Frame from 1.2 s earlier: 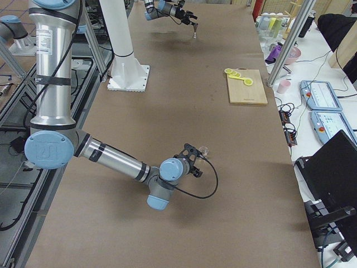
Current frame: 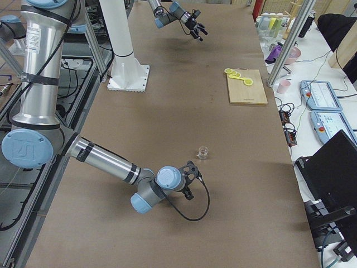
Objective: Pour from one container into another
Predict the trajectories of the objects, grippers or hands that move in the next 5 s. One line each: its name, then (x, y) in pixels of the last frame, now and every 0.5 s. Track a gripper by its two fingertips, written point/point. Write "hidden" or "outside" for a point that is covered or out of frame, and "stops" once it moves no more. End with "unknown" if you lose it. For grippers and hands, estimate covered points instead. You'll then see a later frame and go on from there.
robot's left gripper: (206, 36)/(202, 42) (215, 49)/(210, 55) (225, 49)/(220, 56) (232, 33)/(227, 41) (239, 7)/(232, 14) outside/(220, 1) outside/(201, 0) outside stops
robot's right gripper: (180, 179)/(190, 193) (183, 177)/(191, 193) (182, 179)/(188, 197) (175, 176)/(179, 195) (167, 181)/(168, 202) (169, 181)/(171, 202) (173, 179)/(176, 198) (172, 177)/(176, 197) (170, 181)/(173, 201) (168, 184)/(171, 204) (169, 180)/(171, 200)

